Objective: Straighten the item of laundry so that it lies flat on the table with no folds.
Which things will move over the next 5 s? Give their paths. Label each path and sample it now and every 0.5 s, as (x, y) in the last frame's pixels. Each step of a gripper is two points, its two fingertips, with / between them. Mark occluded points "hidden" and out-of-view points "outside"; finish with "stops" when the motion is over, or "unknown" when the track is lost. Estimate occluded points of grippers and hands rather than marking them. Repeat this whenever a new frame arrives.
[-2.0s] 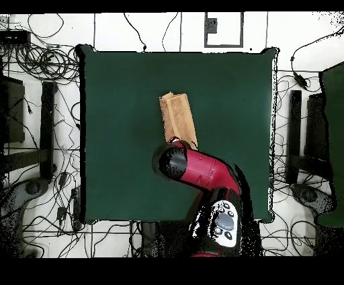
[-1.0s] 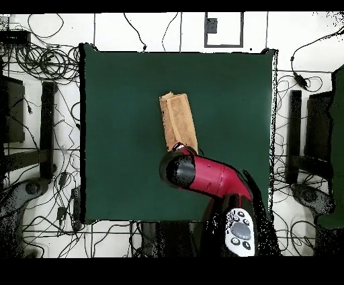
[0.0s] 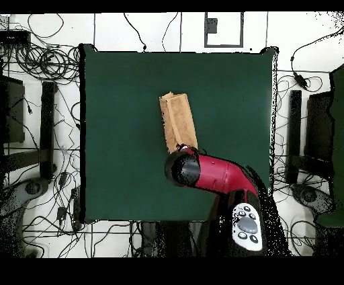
gripper: (192, 150)/(202, 156) (192, 153)/(202, 158) (190, 152)/(200, 156) (188, 155)/(198, 158) (188, 162)/(198, 165) (194, 167)/(204, 171) (189, 168)/(200, 172) (182, 169)/(192, 171) (183, 167)/(193, 167) (188, 161)/(199, 161) (185, 157)/(196, 157)

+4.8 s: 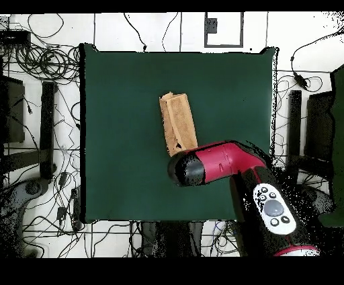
tan towel: (181, 131) (181, 131) (181, 131) (181, 131) (181, 131) (182, 131) (183, 132) (183, 132) (184, 131) (181, 133) (175, 137)
gripper: (187, 158)/(198, 158) (185, 159)/(195, 158) (186, 163)/(197, 163) (187, 167)/(197, 167) (190, 169)/(190, 169) (192, 168)/(192, 168) (199, 165)/(199, 165) (210, 162)/(210, 162) (211, 160)/(211, 160) (211, 152)/(211, 152) (198, 156)/(198, 156)

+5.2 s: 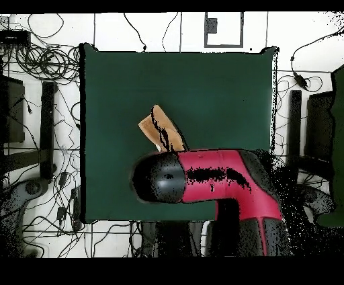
tan towel: (173, 139) (170, 140) (176, 133) (181, 128) (185, 127) (188, 125) (193, 122) (198, 120) stops
gripper: (187, 164)/(187, 164) (175, 162)/(175, 162) (190, 135)/(190, 135) (205, 135)/(205, 135) (212, 129)/(212, 129) (232, 115)/(232, 115) (240, 104)/(240, 104) (243, 94)/(248, 99) (243, 88)/(252, 95) (253, 79)/(262, 87) (251, 73)/(261, 81)

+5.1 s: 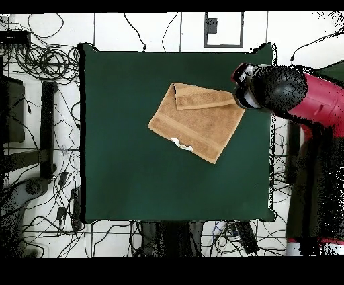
gripper: (246, 73)/(256, 81) (220, 72)/(230, 80) (211, 66)/(221, 74) (203, 66)/(213, 73) (192, 72)/(201, 79) (191, 79)/(199, 86) (190, 84)/(198, 91) (190, 84)/(198, 92) (189, 91)/(196, 98) (186, 96)/(194, 103) (188, 98)/(193, 103)

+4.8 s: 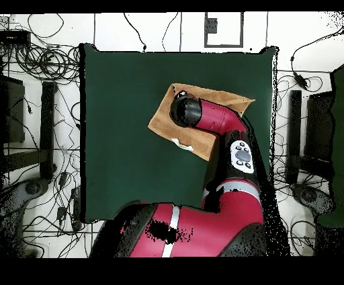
gripper: (186, 97)/(194, 103) (192, 101)/(192, 101) (194, 102)/(194, 102) (195, 101)/(195, 101) (193, 90)/(201, 98) (193, 87)/(201, 95) (190, 91)/(197, 99) (183, 94)/(190, 101) (181, 89)/(188, 97) (183, 91)/(191, 99) (186, 97)/(192, 105)

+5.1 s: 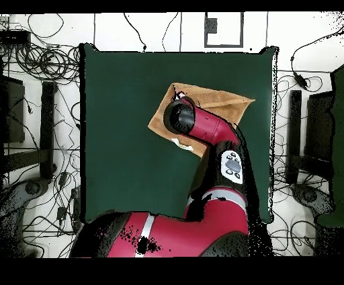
gripper: (186, 96)/(193, 104) (186, 101)/(193, 109) (186, 103)/(192, 111) (186, 102)/(193, 110) (187, 101)/(193, 109) (188, 98)/(195, 106) (194, 96)/(200, 104) (194, 96)/(200, 104) (194, 96)/(199, 103) (196, 101)/(196, 101) (195, 101)/(195, 101)

